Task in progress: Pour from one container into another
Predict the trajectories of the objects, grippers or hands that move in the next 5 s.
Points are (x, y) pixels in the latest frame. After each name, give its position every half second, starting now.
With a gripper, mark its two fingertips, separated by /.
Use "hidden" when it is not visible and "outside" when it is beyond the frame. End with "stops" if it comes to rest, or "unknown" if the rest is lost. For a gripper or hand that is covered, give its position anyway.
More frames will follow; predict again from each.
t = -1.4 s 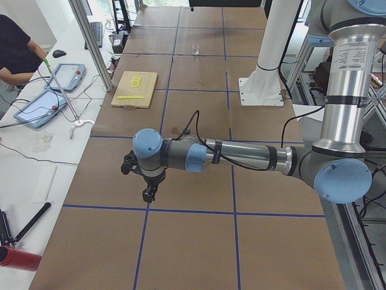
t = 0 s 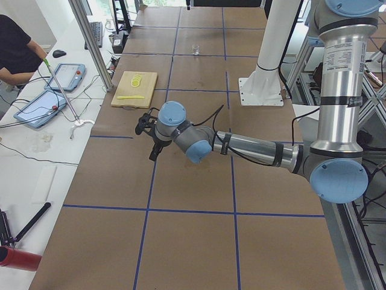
steel jigger: hidden hidden hidden (187, 137) (187, 137) (187, 137) (187, 137) (187, 137) (187, 137) (186, 133) (185, 128)
robot's left gripper: (154, 157)/(163, 140) (168, 126)/(174, 112) (181, 126)/(183, 112) (191, 128)/(189, 113) (193, 136)/(192, 122) (192, 141)/(192, 128) (192, 145)/(191, 133) (190, 146)/(189, 134) (185, 147)/(185, 136) (184, 143)/(183, 134) (181, 136)/(181, 133)

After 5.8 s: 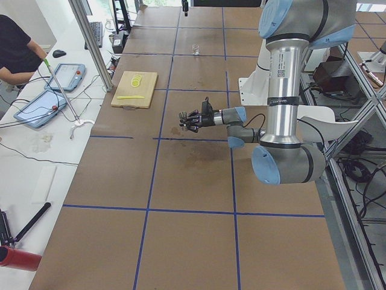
steel jigger: (183, 120) (184, 112) (184, 104) (185, 97) stops
robot's left gripper: (180, 126)/(180, 123) (181, 112)/(182, 109) (182, 104)/(183, 101) stops
robot's right gripper: (186, 17)/(185, 13) (188, 31)/(186, 27) (196, 49)/(194, 44) (198, 50)/(199, 45) (198, 48)/(200, 43) (199, 49)/(201, 44) (200, 52)/(201, 46) (200, 54)/(201, 47) (197, 54)/(199, 47) stops

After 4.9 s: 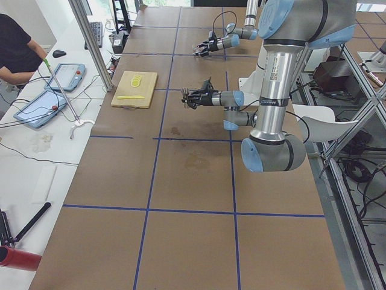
steel jigger: (185, 97) (185, 97) (185, 97) (186, 93) (188, 87) (189, 82) (191, 79) (194, 77) stops
robot's left gripper: (182, 101)/(183, 99) (182, 101)/(183, 98) (182, 101)/(183, 98) (182, 101)/(183, 98) (184, 99)/(185, 96) (187, 85)/(188, 83) (190, 83)/(192, 81) (190, 80)/(193, 79) stops
robot's right gripper: (195, 55)/(197, 48) (194, 55)/(196, 48) (193, 54)/(194, 50) (192, 53)/(192, 50) (190, 57)/(189, 53) (189, 60)/(188, 55) (192, 58)/(190, 53) stops

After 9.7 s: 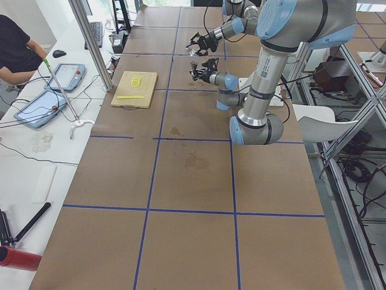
steel jigger: (194, 70) (194, 70) (194, 70) (192, 73) (189, 84) (187, 100) (186, 116) (188, 134) (190, 150) (192, 152) (194, 154)
robot's left gripper: (191, 73)/(193, 71) (191, 73)/(193, 72) (191, 72)/(193, 71) (188, 74)/(190, 72) (184, 79)/(185, 77) (181, 96)/(183, 94) (180, 122)/(181, 119) (181, 145)/(182, 141) (187, 153)/(188, 149) (190, 157)/(191, 153) (192, 158)/(192, 154)

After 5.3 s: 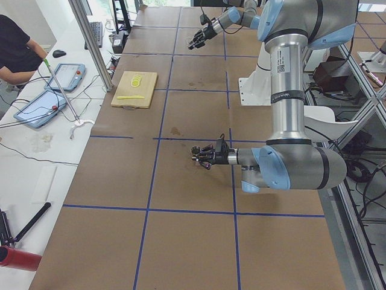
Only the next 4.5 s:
robot's left gripper: (192, 158)/(193, 155) (193, 160)/(194, 156) (194, 160)/(195, 157) (195, 160)/(195, 156) (195, 162)/(197, 154) (196, 165)/(199, 150) (197, 162)/(202, 147) (202, 159)/(208, 145) (206, 167)/(213, 153) (211, 178)/(219, 163)

